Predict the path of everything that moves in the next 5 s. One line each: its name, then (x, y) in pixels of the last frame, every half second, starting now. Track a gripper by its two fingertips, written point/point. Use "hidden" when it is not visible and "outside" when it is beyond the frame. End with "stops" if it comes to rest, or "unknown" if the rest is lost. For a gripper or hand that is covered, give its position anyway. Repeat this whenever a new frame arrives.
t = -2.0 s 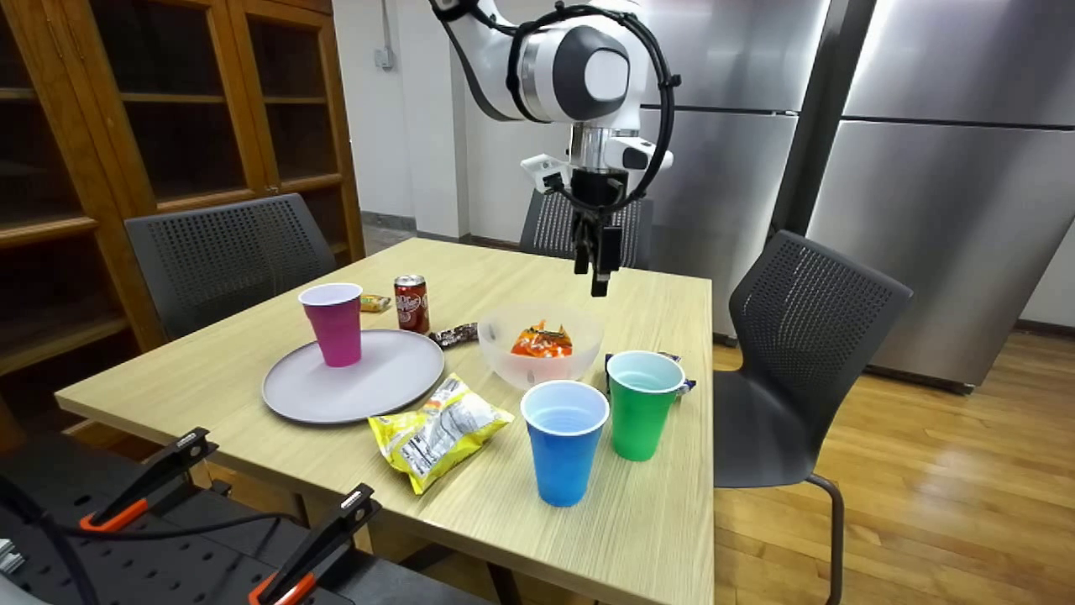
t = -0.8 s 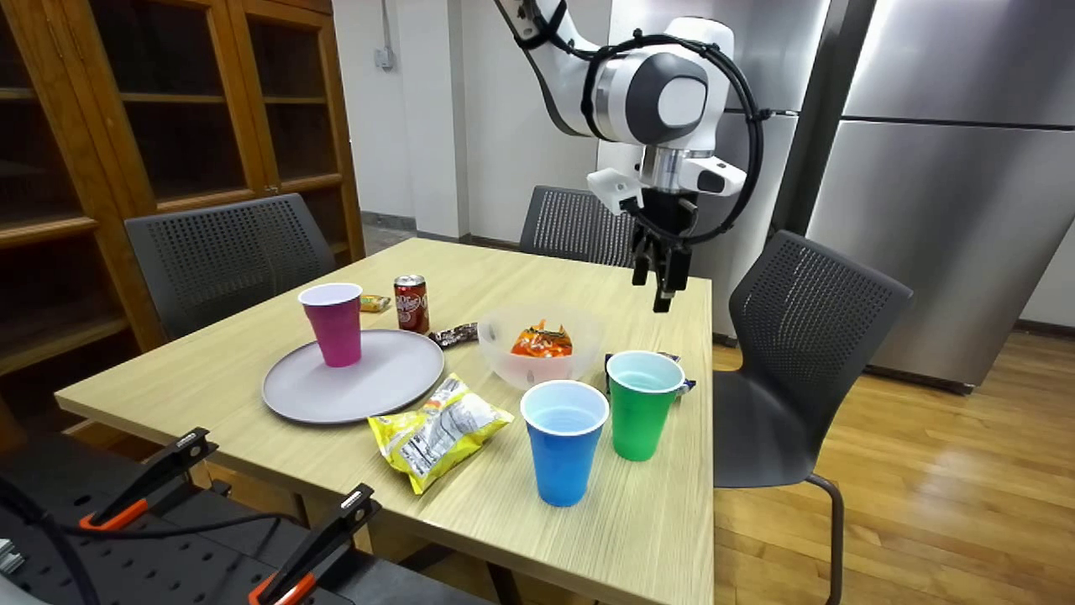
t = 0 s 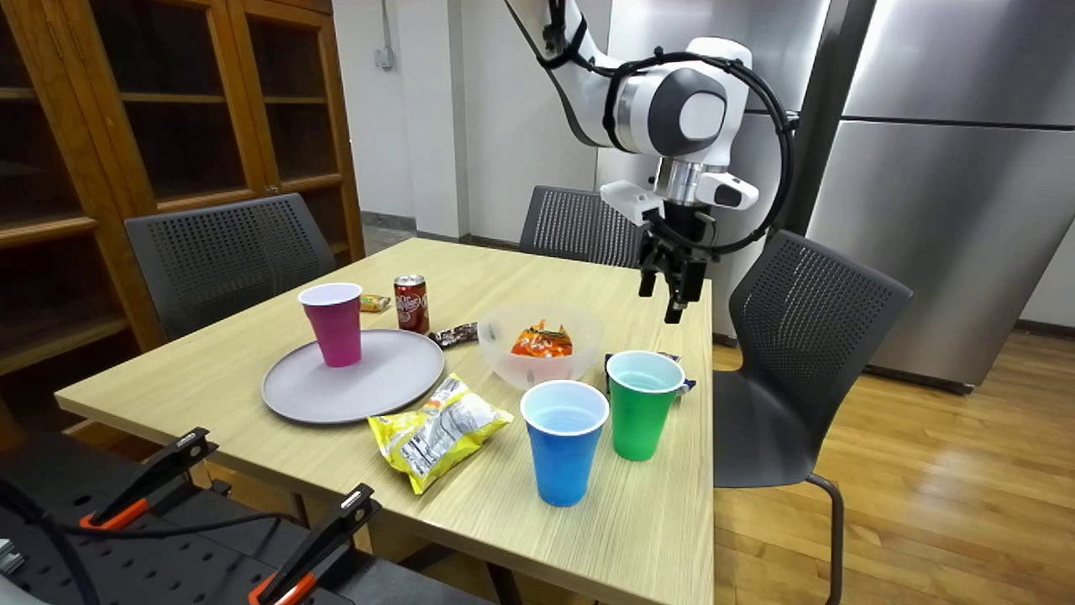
blue snack bag: (648, 376) (648, 376) (648, 376) (648, 376) (648, 376) (648, 376) (648, 376) (645, 374) (643, 370) (652, 341) (661, 312)
gripper: (673, 324)/(645, 300) (669, 334)/(641, 308) (667, 340)/(639, 314) (665, 350)/(638, 324) (664, 361)/(638, 335) (659, 371)/(636, 345) (654, 373)/(636, 351) (646, 370)/(641, 363) (644, 363)/(644, 363) (653, 345)/(653, 345) (666, 312)/(666, 312)

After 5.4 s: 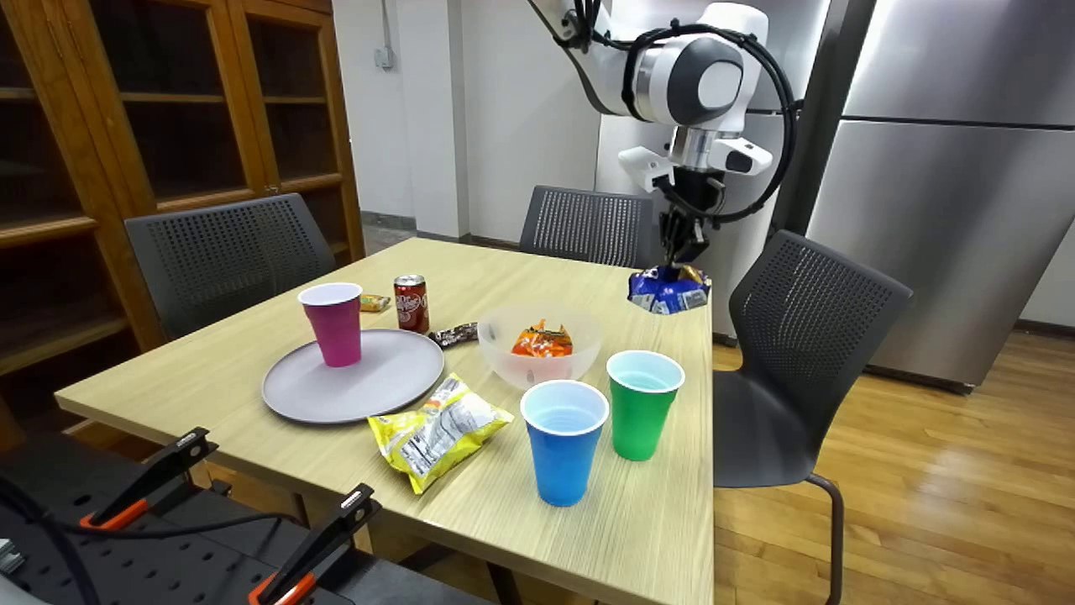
blue snack bag: (669, 289) (638, 290) (607, 292) (579, 296) (559, 307) (543, 317) (536, 324) (528, 331) stops
gripper: (671, 283)/(671, 283) (644, 271)/(644, 271) (605, 276)/(604, 276) (582, 288)/(582, 288) (562, 301)/(561, 300) (541, 306)/(541, 305) (529, 311)/(529, 310) (525, 324)/(525, 324) (534, 327)/(521, 318) (550, 312)/(519, 292) (547, 306)/(511, 285)

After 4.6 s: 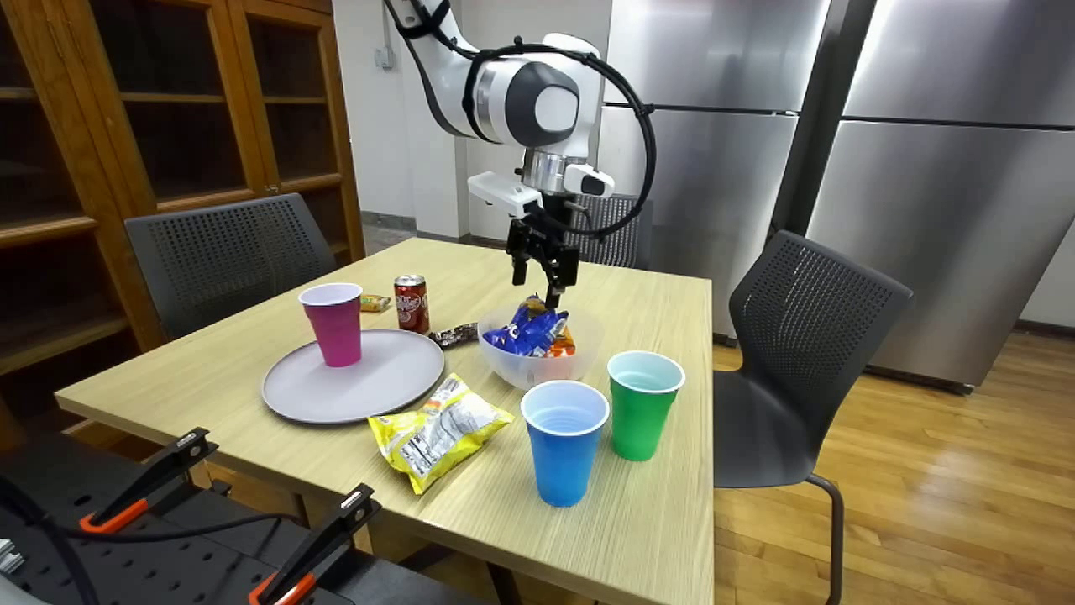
gripper: (552, 308)/(519, 288) (544, 308)/(506, 287) (529, 322)/(484, 303) (511, 339)/(463, 320) (503, 352)/(454, 332) (504, 355)/(455, 335) (496, 380)/(443, 361) (480, 404)/(424, 384) (476, 419)/(420, 398) (467, 430)/(426, 414) (449, 428)/(441, 424)

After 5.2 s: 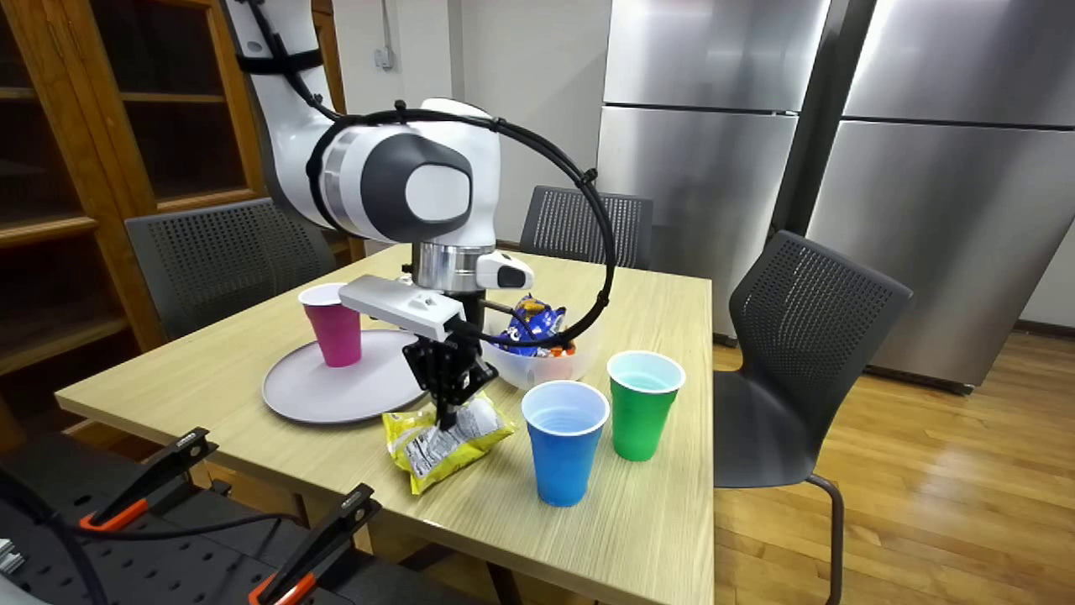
yellow snack bag: (445, 437) (448, 424) (456, 390) (463, 354) (475, 316) (502, 287) (530, 300) (546, 325) (554, 330) stops
gripper: (445, 426)/(445, 426) (447, 414)/(446, 414) (445, 385)/(444, 385) (454, 346)/(454, 346) (471, 303)/(471, 302) (502, 267)/(501, 266) (530, 288)/(529, 288) (549, 319)/(549, 319) (556, 329)/(556, 329) (552, 334)/(552, 334) (553, 337)/(549, 335)

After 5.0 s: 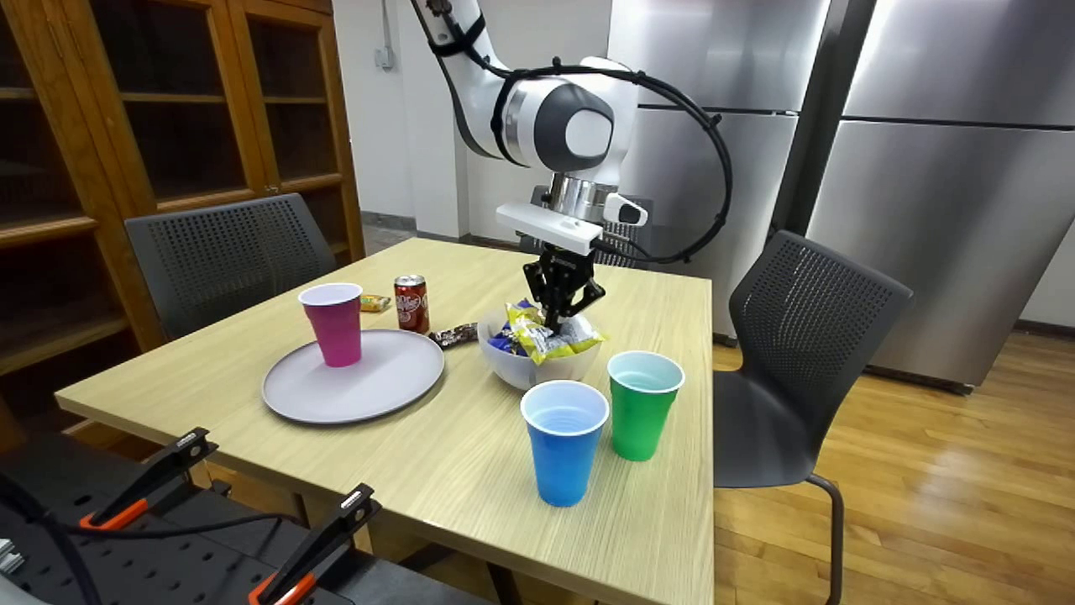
gripper: (553, 337)/(549, 335) (565, 338)/(533, 324) (570, 324)/(521, 305) (560, 313)/(510, 294) (542, 296)/(491, 279) (517, 292)/(465, 275) (515, 318)/(460, 301) (521, 344)/(462, 326) (533, 358)/(473, 337) (549, 372)/(488, 348) (555, 388)/(497, 359)

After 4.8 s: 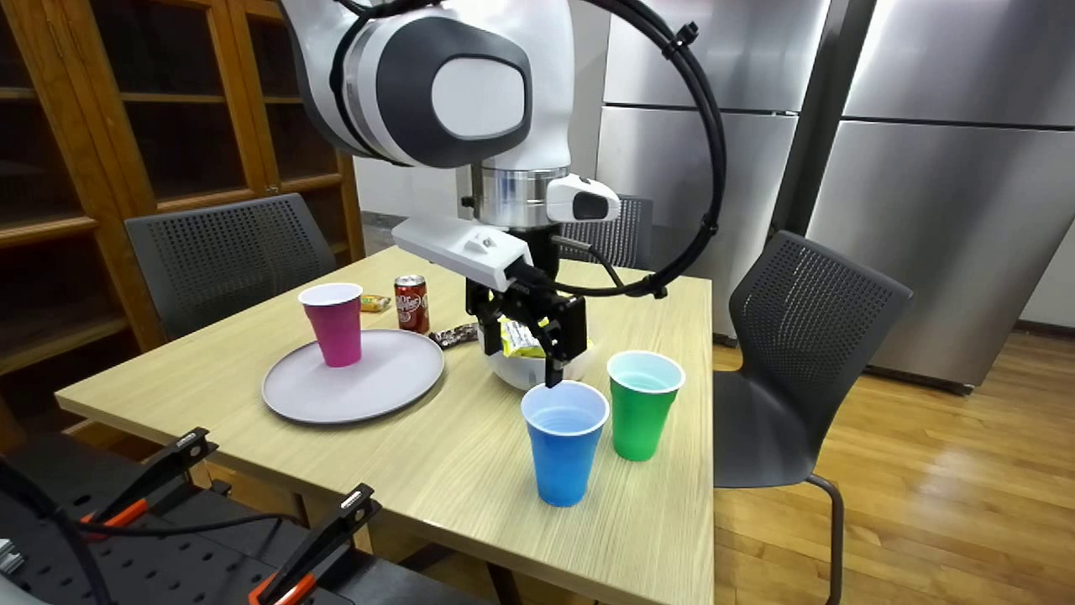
blue plastic cup: (564, 442) (564, 442) (564, 442) (560, 434) (554, 421) (547, 408) (517, 391) (475, 370) (435, 349) (410, 333) (395, 319)
gripper: (552, 382)/(493, 355) (562, 397)/(505, 367) (563, 409)/(521, 385) (550, 404)/(540, 398) (549, 395)/(546, 394) (529, 380)/(527, 379) (493, 364)/(491, 363) (453, 343)/(450, 343) (411, 325)/(409, 324) (389, 305)/(386, 305) (378, 294)/(376, 293)

